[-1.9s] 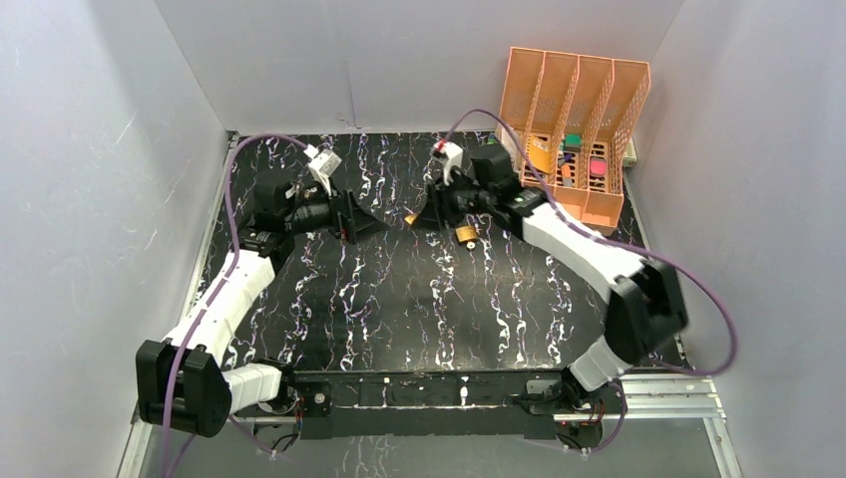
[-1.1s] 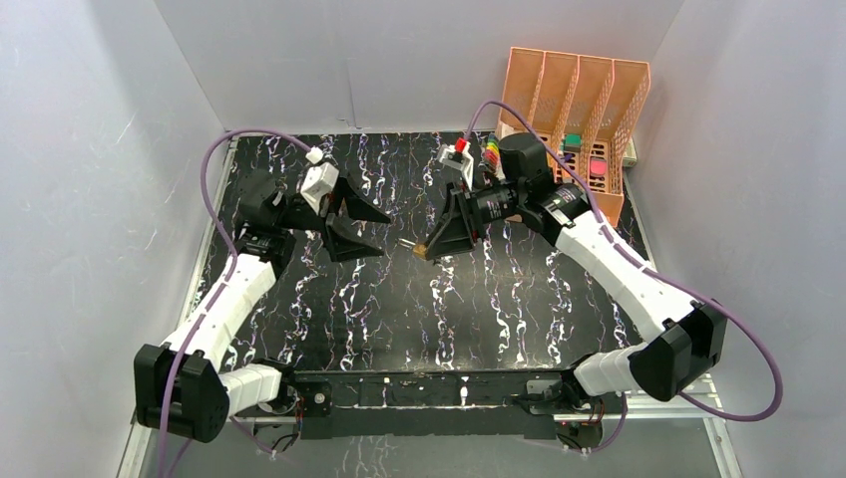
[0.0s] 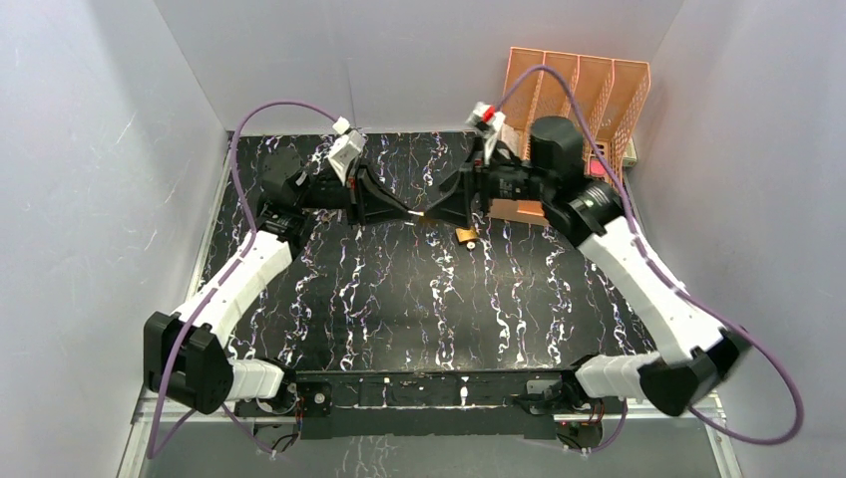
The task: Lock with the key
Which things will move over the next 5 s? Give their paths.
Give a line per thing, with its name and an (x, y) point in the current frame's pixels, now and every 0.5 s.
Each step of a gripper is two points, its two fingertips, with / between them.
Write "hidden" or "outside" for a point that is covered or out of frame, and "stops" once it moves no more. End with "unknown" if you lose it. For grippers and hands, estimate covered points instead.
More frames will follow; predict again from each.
small brass padlock: (424, 217) (429, 180) (428, 178) (430, 179) (431, 179) (432, 180) (430, 180) (428, 180) (426, 177) (422, 175) (417, 172)
robot's left gripper: (413, 211)/(413, 213) (418, 175)/(418, 176) (415, 174)/(415, 176) (415, 173)/(413, 189) (412, 173)/(409, 195) (411, 172)/(409, 192) (413, 176)/(412, 188) (414, 180)/(413, 182) (412, 178)/(412, 180) stops
robot's right gripper: (422, 212)/(435, 189) (429, 191)/(447, 161) (420, 188)/(425, 169) (427, 183)/(428, 181) (432, 182)/(432, 180) (431, 184)/(431, 182) (428, 183)/(428, 181) (427, 184)/(427, 182) (424, 181)/(424, 179) (417, 180)/(416, 178) (407, 180)/(407, 178)

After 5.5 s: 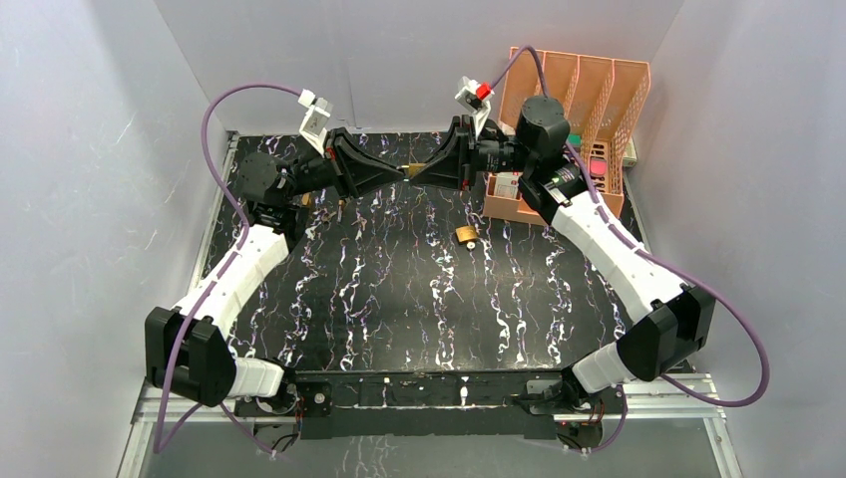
small brass padlock: (412, 170) (419, 172) (428, 175) (436, 177) (433, 175) (430, 173) (429, 172) (428, 171) (426, 171) (396, 164) (363, 174)
robot's left gripper: (408, 175)/(408, 177) (409, 173)/(409, 174) (428, 179)/(429, 180) (423, 174)/(424, 175) (420, 171)/(420, 173) (418, 170)/(418, 172) (417, 168)/(417, 169) (416, 167)/(416, 168) (412, 167)/(413, 169) (369, 158)/(370, 160) (345, 179)/(347, 180)
robot's right gripper: (405, 179)/(405, 177) (405, 179)/(406, 174) (442, 183)/(450, 152) (450, 195)/(455, 171) (448, 191)/(453, 170) (445, 188)/(448, 175) (444, 186)/(445, 174) (443, 185)/(443, 174) (442, 179)/(442, 179) (459, 178)/(459, 178) (465, 188)/(465, 188)

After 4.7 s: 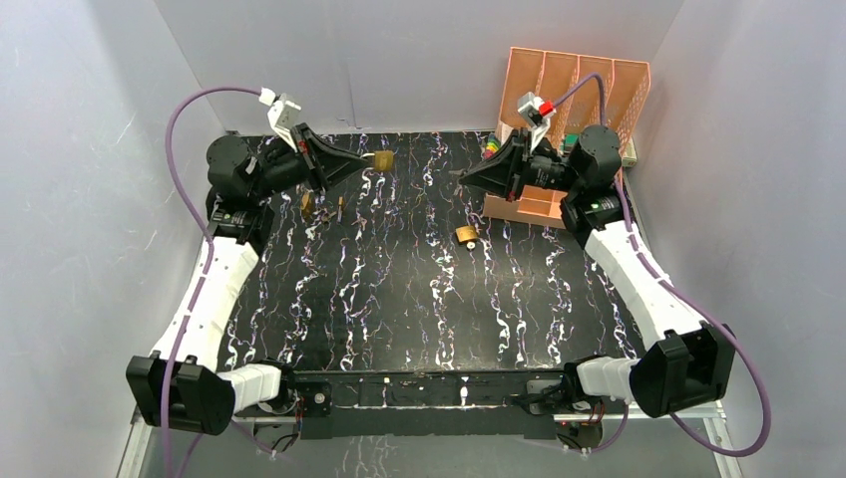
small brass padlock: (379, 160) (354, 183) (337, 197) (358, 207) (372, 210) stops
small silver key: (457, 174) (462, 186) (426, 203) (401, 209) (394, 211) (393, 210) hidden hidden hidden hidden hidden
robot's left gripper: (369, 159)/(370, 160) (344, 179)/(346, 180) (331, 193)/(333, 193) (360, 201)/(362, 201) (373, 203)/(375, 203) (371, 207)/(373, 207) (370, 206)/(375, 206) (357, 204)/(383, 204) (354, 182)/(391, 182) (351, 178)/(389, 177) (338, 178)/(376, 176)
robot's right gripper: (459, 178)/(459, 178) (465, 188)/(465, 188) (425, 210)/(425, 210) (398, 212)/(398, 212) (395, 212)/(395, 212) (392, 215)/(392, 215) (395, 205)/(414, 203) (441, 199)/(467, 193) (455, 231)/(487, 226) (449, 239)/(479, 234) (454, 241)/(476, 238)

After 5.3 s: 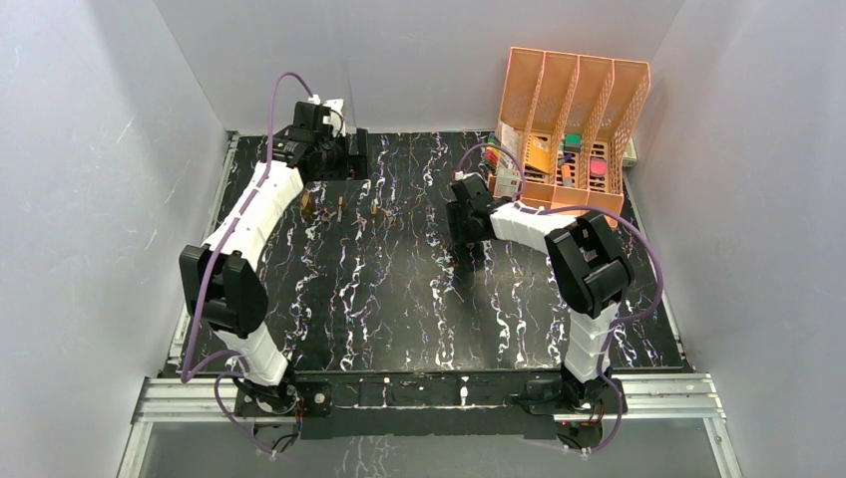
large brass padlock: hidden (435, 250) (429, 243) (421, 235) (413, 230) (412, 208) (412, 183) (412, 158) stops
round-headed silver key: hidden hidden hidden hidden hidden hidden hidden (436, 162) (437, 175) stops
robot's left gripper: (336, 176)/(373, 174) (362, 185)/(393, 187) (395, 198)/(405, 217) (403, 207)/(399, 233) (403, 209)/(398, 231) (400, 219)/(400, 221) (405, 198)/(405, 199) (405, 158)/(405, 159) (397, 145)/(397, 147) (403, 152)/(403, 154) (403, 151)/(403, 153)
robot's right gripper: (455, 240)/(475, 237) (441, 257)/(455, 251) (427, 251)/(437, 241) (422, 249)/(427, 239) (420, 246)/(422, 236) (419, 240)/(420, 230) (426, 208)/(442, 183) (431, 219)/(443, 181) (425, 203)/(433, 162) (427, 182)/(445, 141) (420, 189)/(427, 147)

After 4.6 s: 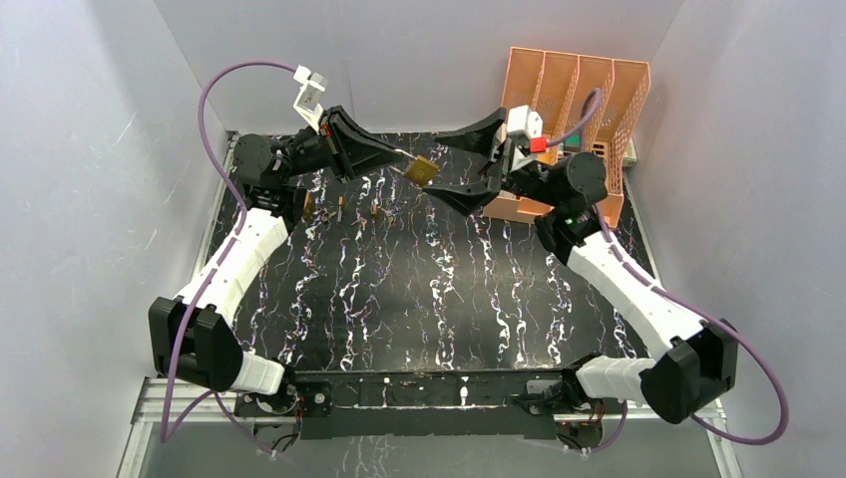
large brass padlock: (416, 168) (415, 163) (414, 156) (413, 155) (415, 158) (425, 165) (434, 171) stops
round-headed silver key: (438, 181) (439, 173) (439, 166) (439, 164) hidden hidden hidden hidden hidden hidden hidden
robot's left gripper: (403, 152)/(403, 154) (402, 147)/(402, 149) (400, 141)/(400, 143) (400, 140)/(400, 142) (397, 143)/(397, 145) (398, 146)/(394, 173) (393, 158)/(385, 183) (410, 171)/(403, 186) (410, 180)/(406, 188) (411, 178)/(408, 183) (412, 177)/(411, 179)
robot's right gripper: (423, 185)/(433, 139) (419, 186)/(423, 147) (413, 183)/(415, 150) (408, 176)/(409, 156) (408, 164)/(408, 159) (408, 170)/(408, 166) (437, 180)/(436, 176) stops

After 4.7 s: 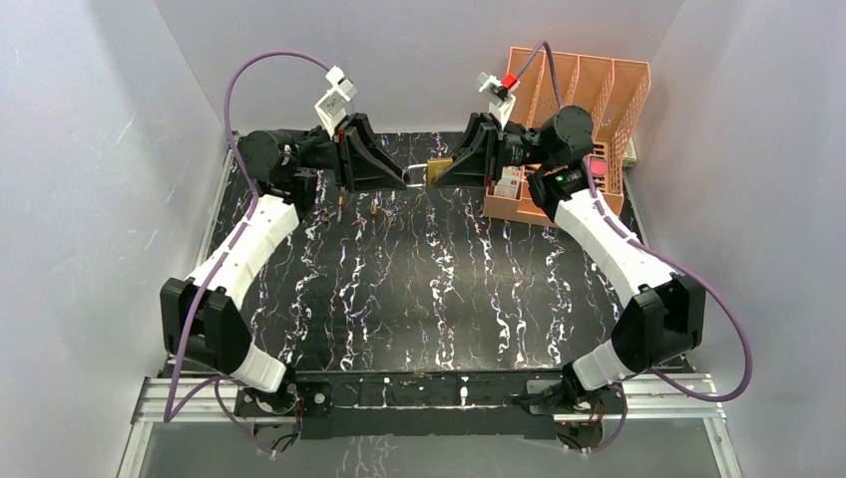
robot's left gripper: (411, 178)/(408, 184) (412, 177)/(411, 179) (411, 178)/(410, 180) (408, 180)/(407, 182) (409, 182)/(408, 184) (408, 179)/(408, 181) (416, 165)/(415, 167) stops
robot's right gripper: (432, 181)/(431, 177) (433, 181)/(431, 178) (428, 183)/(426, 179) (420, 184)/(418, 180) (416, 184)/(414, 180) (417, 185)/(415, 179) (459, 181)/(457, 154) (466, 176)/(465, 153) (463, 170)/(462, 151) (459, 166)/(457, 153) (453, 158)/(453, 158)

